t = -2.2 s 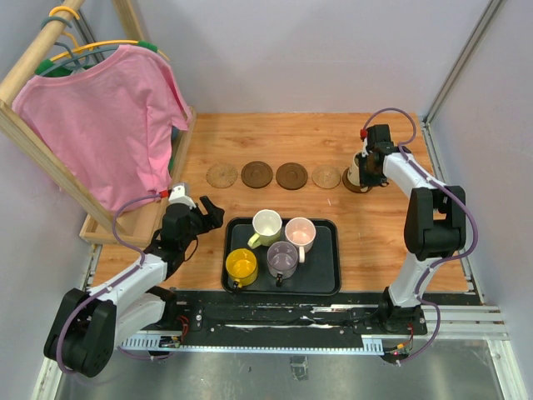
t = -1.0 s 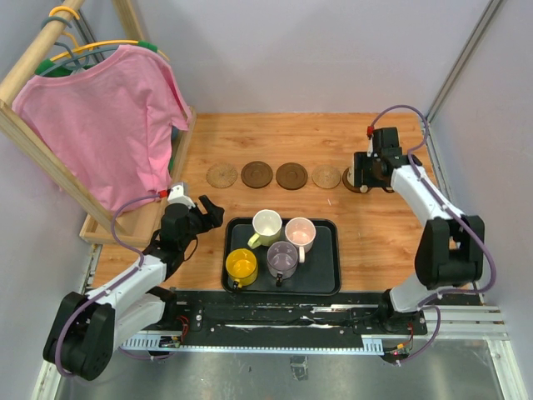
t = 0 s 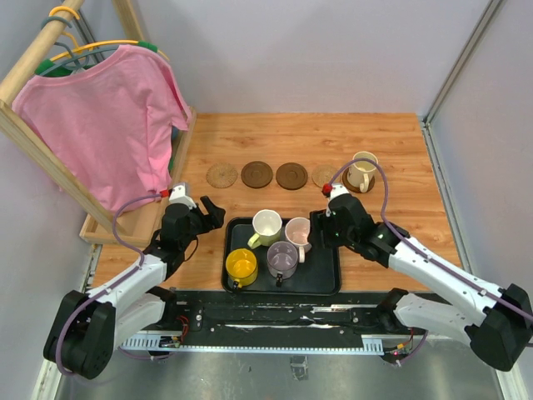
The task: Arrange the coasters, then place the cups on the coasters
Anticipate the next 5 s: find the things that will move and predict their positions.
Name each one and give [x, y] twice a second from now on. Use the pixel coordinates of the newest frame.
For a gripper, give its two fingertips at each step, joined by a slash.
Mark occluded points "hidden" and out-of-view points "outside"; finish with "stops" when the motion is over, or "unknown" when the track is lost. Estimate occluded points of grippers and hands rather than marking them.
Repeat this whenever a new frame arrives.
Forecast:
pink mug: [301, 237] [301, 237] [300, 237] [301, 237] [301, 237] [301, 237] [302, 235] [302, 233] [300, 225] [320, 186] [324, 167]
robot's right gripper: [309, 238]/[327, 234] [302, 247]/[319, 241] [298, 255]/[315, 248] [305, 257]/[321, 251] [307, 258]/[321, 253] [304, 257]/[315, 253] [306, 256]/[311, 254] [307, 255]/[311, 253] [308, 246]/[311, 244] [320, 217]/[323, 216] [323, 188]/[327, 188]

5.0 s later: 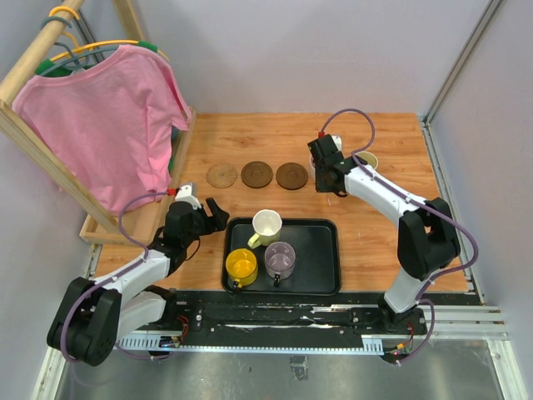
robot's left gripper: [208, 217]/[228, 213] [209, 218]/[229, 215] [210, 220]/[230, 216] [210, 220]/[230, 217] [211, 221]/[230, 218] [211, 222]/[230, 218] [211, 222]/[231, 218] [212, 214]/[231, 212] [226, 212]/[245, 217] [234, 222]/[252, 230] [227, 221]/[247, 225]
robot's right gripper: [323, 188]/[327, 188] [327, 186]/[331, 186] [327, 186]/[330, 186] [326, 185]/[330, 185] [328, 186]/[331, 187] [326, 187]/[329, 187] [321, 185]/[335, 186] [320, 183]/[337, 184] [322, 196]/[341, 196] [289, 235]/[314, 227] [277, 264]/[303, 250]

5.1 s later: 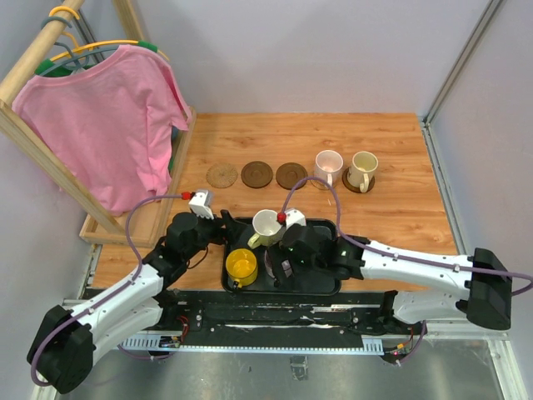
translucent purple mug: [280, 261] [280, 261] [284, 261] [284, 259] [288, 258] [294, 245] [300, 203] [299, 171] [293, 165] stops
robot's left gripper: [226, 221]/[246, 224] [225, 222]/[245, 224] [225, 224]/[244, 227] [223, 225]/[243, 227] [223, 226]/[243, 228] [223, 227]/[243, 228] [219, 220]/[240, 221] [215, 214]/[237, 214] [215, 214]/[238, 215] [221, 215]/[244, 217] [221, 215]/[244, 217]
robot's right gripper: [274, 271]/[300, 256] [280, 279]/[307, 266] [291, 277]/[310, 268] [290, 279]/[301, 273] [293, 277]/[296, 275] [307, 272]/[311, 271] [311, 220]/[315, 218] [300, 182]/[303, 181] [296, 181]/[299, 180] [293, 183]/[296, 183] [291, 181]/[294, 181]

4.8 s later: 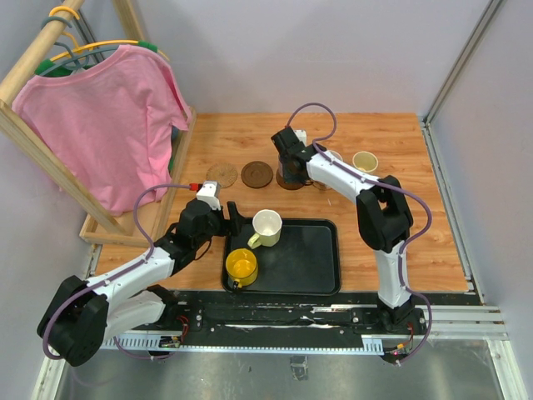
pale green mug: [266, 228] [266, 228] [266, 228] [266, 228] [266, 228] [266, 228] [266, 228] [267, 228] [268, 226] [267, 220] [264, 207]
robot's left gripper: [221, 215]/[244, 217] [222, 215]/[244, 218] [222, 215]/[244, 218] [223, 215]/[245, 218] [232, 211]/[252, 219] [244, 216]/[263, 229] [245, 231]/[266, 243] [246, 232]/[264, 242] [254, 235]/[265, 242] [261, 238]/[264, 240] [256, 226]/[260, 228]
robot's right gripper: [291, 181]/[295, 181] [292, 184]/[296, 184] [290, 185]/[296, 185] [285, 188]/[302, 187] [285, 179]/[308, 178] [296, 172]/[323, 171] [315, 174]/[343, 174] [314, 175]/[342, 175] [314, 178]/[342, 177] [313, 180]/[341, 179] [315, 182]/[343, 182]

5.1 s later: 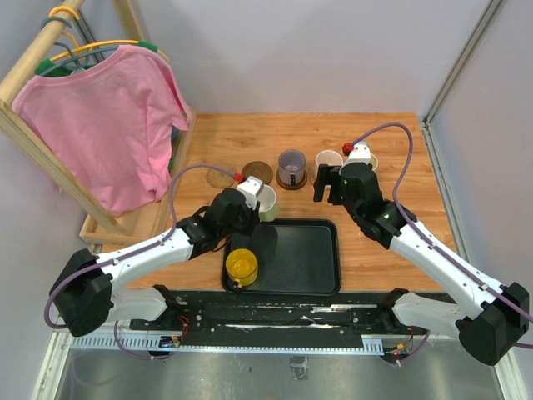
pale green mug: [263, 204] [262, 168] [254, 160] [256, 161] stops
robot's left gripper: [255, 217]/[259, 219] [258, 179]/[262, 180] [246, 170]/[250, 171] [251, 175]/[255, 176] [251, 174]/[255, 174] [251, 175]/[255, 175] [251, 175]/[255, 175] [248, 175]/[257, 176] [247, 176]/[255, 176] [237, 177]/[259, 178] [221, 211]/[245, 213]
robot's right gripper: [316, 183]/[344, 182] [317, 186]/[346, 183] [316, 188]/[344, 184] [313, 191]/[340, 186] [311, 192]/[339, 187] [311, 192]/[338, 187] [310, 193]/[337, 187] [308, 194]/[336, 188] [307, 194]/[334, 189] [307, 194]/[334, 189] [311, 205]/[338, 199]

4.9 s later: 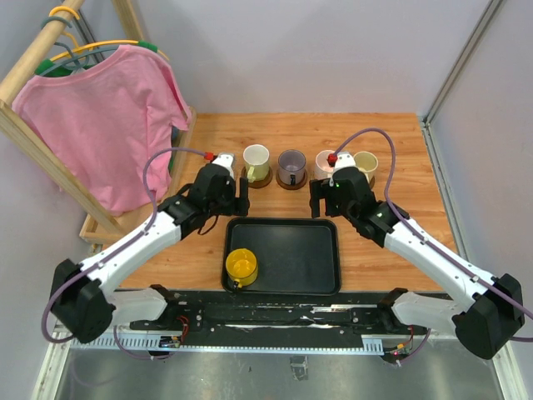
translucent yellow mug: [242, 267] [242, 267] [243, 267] [253, 259] [262, 241] [262, 241] [262, 241] [262, 241] [262, 239] [262, 238] [264, 230]
robot's left gripper: [225, 201]/[249, 203] [218, 242]/[240, 244] [228, 259]/[235, 259] [242, 244]/[244, 245] [249, 225]/[258, 226] [241, 224]/[266, 231] [240, 251]/[265, 261] [243, 250]/[264, 257] [250, 249]/[261, 254] [253, 252]/[257, 253] [255, 242]/[259, 244]
robot's right gripper: [311, 202]/[338, 197] [315, 214]/[341, 208] [317, 218]/[344, 212] stops

